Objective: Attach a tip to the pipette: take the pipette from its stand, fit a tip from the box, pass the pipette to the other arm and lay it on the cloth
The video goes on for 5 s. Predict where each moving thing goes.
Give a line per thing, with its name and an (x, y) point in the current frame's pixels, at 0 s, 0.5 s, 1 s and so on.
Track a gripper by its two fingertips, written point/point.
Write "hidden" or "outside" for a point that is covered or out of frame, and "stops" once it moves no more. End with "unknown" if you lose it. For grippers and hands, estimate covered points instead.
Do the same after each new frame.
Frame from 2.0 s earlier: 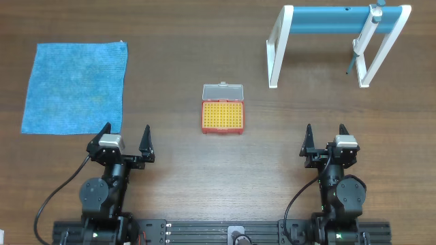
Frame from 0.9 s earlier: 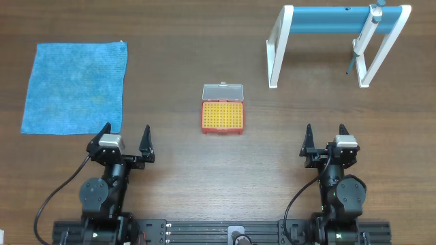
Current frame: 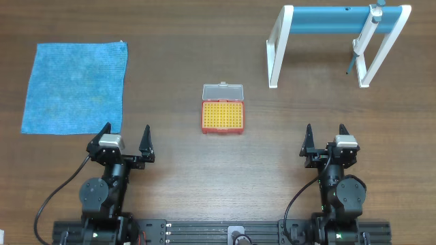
white and blue pipette: (366, 34) (366, 34) (366, 34) (366, 34) (366, 34) (365, 34) (336, 39) (265, 53) (220, 76) (219, 83) (219, 84)
right gripper: (309, 123)/(341, 124) (335, 98)/(355, 97) (345, 72)/(370, 70) (352, 50)/(380, 47) (348, 43)/(375, 41) (352, 41)/(370, 42) (325, 48)/(339, 48) (255, 67)/(266, 61) (213, 90)/(220, 82) (212, 95)/(218, 87) (213, 96)/(218, 88)

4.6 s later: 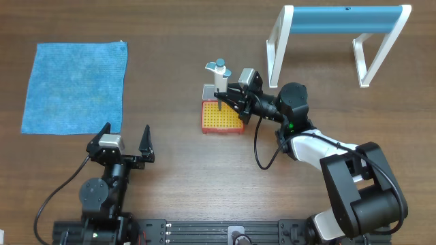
white and blue pipette: (220, 83) (218, 85) (217, 87) (216, 88) (215, 88) (214, 89) (214, 89) (214, 82) (213, 51) (210, 54) (203, 67)
yellow pipette tip: (219, 114) (219, 114) (219, 114) (219, 114) (218, 115) (218, 115) (218, 115) (218, 110) (217, 85) (213, 89) (207, 102)
left gripper: (109, 122)/(148, 125) (109, 122)/(148, 125) (109, 122)/(148, 125) (109, 122)/(148, 125) (109, 122)/(148, 125) (109, 122)/(148, 125) (109, 122)/(148, 125) (109, 122)/(148, 125) (109, 122)/(148, 125) (111, 122)/(150, 125) (114, 115)/(153, 122)
right gripper: (214, 95)/(219, 87) (213, 96)/(218, 88) (211, 98)/(217, 90) (210, 99)/(216, 91) (210, 99)/(215, 91) (209, 100)/(215, 92) (209, 100)/(215, 92) (209, 94)/(214, 85) (207, 65)/(213, 56) (203, 71)/(210, 61) (198, 83)/(203, 72)

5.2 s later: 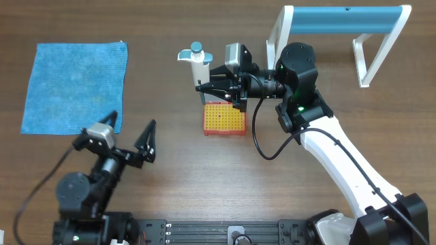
white and blue pipette: (200, 72) (192, 95) (182, 101) (171, 107) (164, 105) (158, 103) (128, 105) (85, 88) (75, 80) (87, 80) (95, 80)
yellow pipette tip: (204, 108) (198, 127) (189, 132) (181, 138) (177, 145) (175, 148) (151, 157) (97, 143) (77, 129) (83, 126) (90, 125)
left gripper: (115, 111)/(154, 120) (168, 76)/(179, 123) (169, 82)/(178, 123) (170, 88)/(177, 120) (167, 92)/(175, 104) (157, 86)/(168, 95) (119, 86)/(129, 87) (78, 70)/(88, 70) (71, 63)/(80, 63) (83, 64)/(93, 65) (91, 66)/(101, 67)
right gripper: (196, 88)/(200, 76) (189, 110)/(193, 96) (181, 117)/(183, 104) (173, 123)/(173, 110) (168, 120)/(170, 104) (198, 103)/(199, 78) (246, 86)/(246, 73) (306, 99)/(338, 92) (329, 121)/(372, 122) (310, 121)/(345, 123) (297, 120)/(327, 121)

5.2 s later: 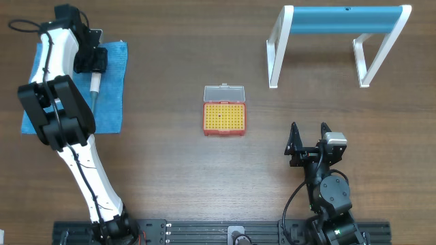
yellow pipette tip: (91, 125) (87, 125) (83, 126) stops
left gripper: (92, 67)/(102, 68) (86, 62)/(110, 63) (37, 36)/(72, 35) (30, 47)/(73, 46) (52, 82)/(100, 83) (89, 110)/(131, 111) (103, 122)/(141, 121) (106, 122)/(145, 124) stops
right gripper: (294, 122)/(323, 122) (294, 122)/(323, 122) (292, 125)/(321, 126) (292, 127)/(321, 127) (292, 127)/(321, 127) (292, 127)/(321, 127) (292, 127)/(321, 127) (292, 127)/(321, 127) (302, 125)/(333, 126) (314, 123)/(347, 125) (311, 124)/(343, 124)

